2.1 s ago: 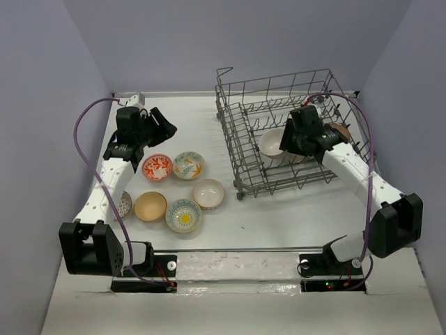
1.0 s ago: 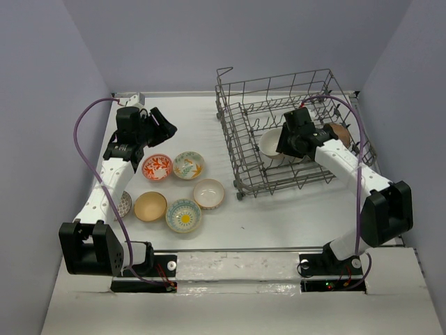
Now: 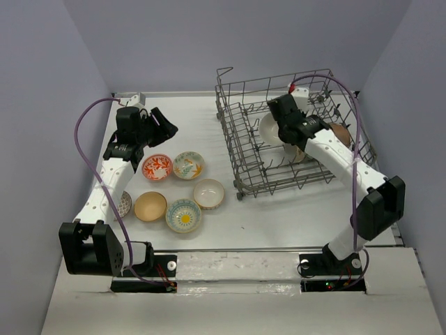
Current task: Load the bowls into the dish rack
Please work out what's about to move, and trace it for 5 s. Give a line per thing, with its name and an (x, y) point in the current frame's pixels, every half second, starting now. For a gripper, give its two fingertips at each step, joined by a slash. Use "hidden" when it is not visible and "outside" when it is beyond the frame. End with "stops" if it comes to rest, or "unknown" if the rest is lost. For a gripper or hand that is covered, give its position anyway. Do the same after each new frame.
beige bowl with white interior: (272, 129) (273, 138) (274, 147) (274, 149) (272, 150) stops

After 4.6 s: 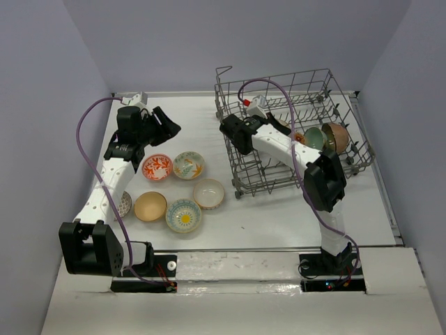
robot's right gripper: (287, 131)/(289, 131) (288, 134)/(289, 133) (286, 135)/(288, 133) (277, 139)/(283, 135) (272, 140)/(282, 135) (265, 134)/(280, 129) (274, 140)/(289, 142) (260, 149)/(277, 154) (261, 150)/(279, 157) (260, 152)/(278, 161) (260, 153)/(276, 160)

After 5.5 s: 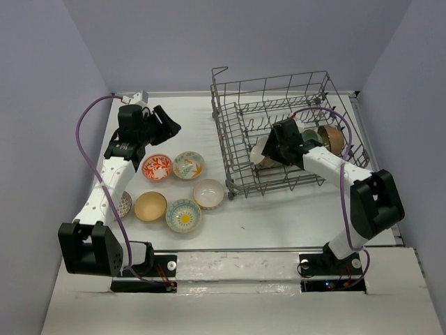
robot's right gripper: (265, 152)/(277, 157) (266, 151)/(279, 154) (268, 149)/(281, 150) (272, 143)/(283, 142) (264, 139)/(278, 136) (263, 138)/(279, 135) (288, 125)/(304, 128) (294, 136)/(308, 139) (289, 143)/(302, 145) (289, 145)/(300, 146) (283, 145)/(301, 146)

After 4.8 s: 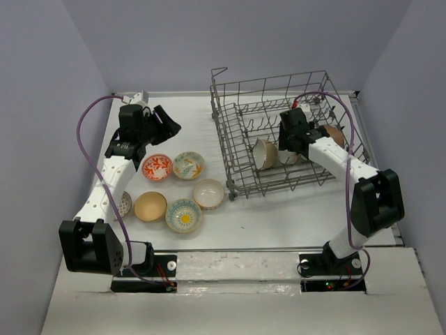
robot's right gripper: (284, 145)/(300, 146) (283, 145)/(302, 146) (286, 144)/(305, 146) (291, 144)/(311, 147) (288, 145)/(307, 149) (287, 147)/(306, 151) (289, 148)/(301, 150) (297, 149)/(300, 149) (297, 149)/(300, 150) (294, 148)/(299, 149) (284, 149)/(291, 149)

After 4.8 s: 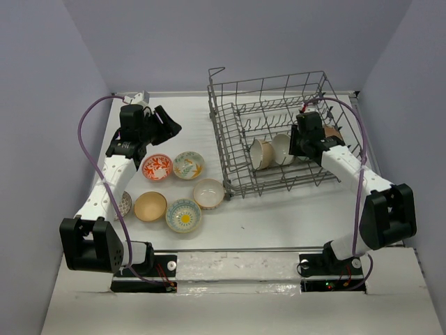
robot's right gripper: (289, 149)/(295, 149) (276, 147)/(284, 147) (265, 142)/(274, 141) (268, 138)/(283, 138) (271, 139)/(291, 138) (273, 139)/(295, 139) (271, 144)/(290, 145) (272, 144)/(289, 145) (274, 146)/(291, 146) (278, 147)/(295, 148) (281, 149)/(298, 151)

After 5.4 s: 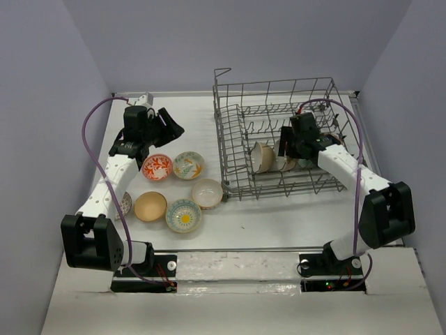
white bowl with orange flower: (285, 156) (286, 156) (288, 157) (288, 157) (287, 157) (287, 157) (287, 157) (288, 157) (288, 154) (289, 145) (289, 136)
robot's right gripper: (283, 151)/(300, 152) (284, 151)/(301, 152) (288, 152)/(304, 152) (300, 134)/(303, 135) (290, 140)/(310, 143) (286, 149)/(307, 152) (284, 150)/(305, 153) (283, 151)/(298, 153) (293, 158)/(299, 159) (296, 150)/(302, 151) (299, 140)/(305, 141)

